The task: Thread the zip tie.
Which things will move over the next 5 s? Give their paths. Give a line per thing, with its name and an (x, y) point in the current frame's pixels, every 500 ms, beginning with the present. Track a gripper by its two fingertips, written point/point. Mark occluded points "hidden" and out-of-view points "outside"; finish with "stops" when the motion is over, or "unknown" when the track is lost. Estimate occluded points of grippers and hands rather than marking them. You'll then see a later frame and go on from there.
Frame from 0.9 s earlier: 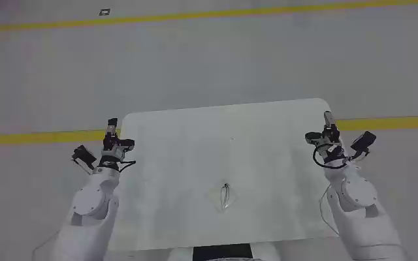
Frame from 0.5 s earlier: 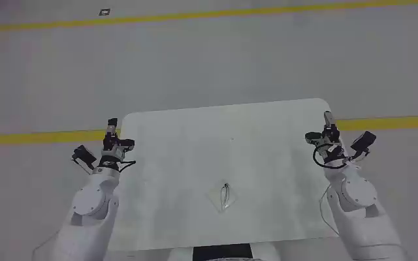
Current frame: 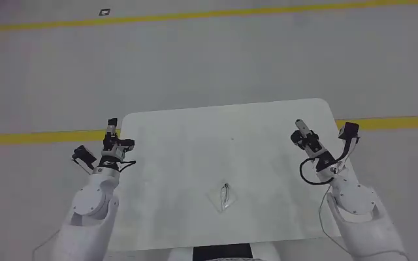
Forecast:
robot's right gripper: (298, 121)/(296, 132) (284, 117)/(286, 125) (257, 128)/(267, 129) (239, 134)/(255, 129) (217, 170)/(237, 153) (212, 195)/(231, 167) (210, 208)/(228, 176) (204, 212)/(226, 182) (201, 214)/(225, 185) (204, 216)/(229, 187) (203, 216)/(229, 188)

